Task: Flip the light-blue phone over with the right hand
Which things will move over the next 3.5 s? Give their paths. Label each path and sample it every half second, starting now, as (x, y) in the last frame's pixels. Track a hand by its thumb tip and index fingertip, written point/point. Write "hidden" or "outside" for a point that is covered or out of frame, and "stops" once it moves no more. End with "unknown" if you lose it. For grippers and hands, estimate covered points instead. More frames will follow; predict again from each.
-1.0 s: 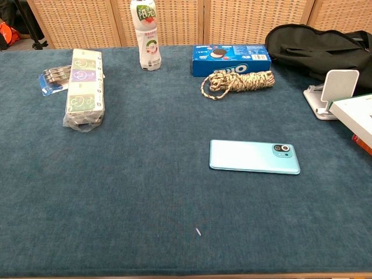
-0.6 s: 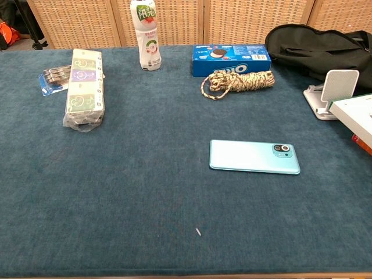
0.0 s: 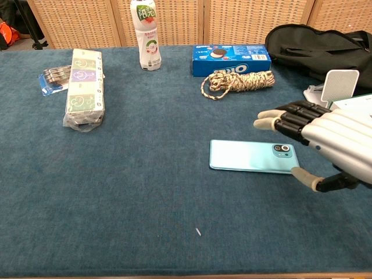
light-blue phone: (254, 157) (254, 157) (254, 157) (254, 157) (249, 146) (243, 128) (240, 125) (239, 126)
right robot hand: (292, 170)/(255, 124) (278, 176)/(243, 133) (267, 179)/(233, 138) (260, 175)/(234, 148) (254, 156)/(234, 137) (248, 125)/(238, 118) (252, 93)/(236, 88) (307, 117)/(277, 50)

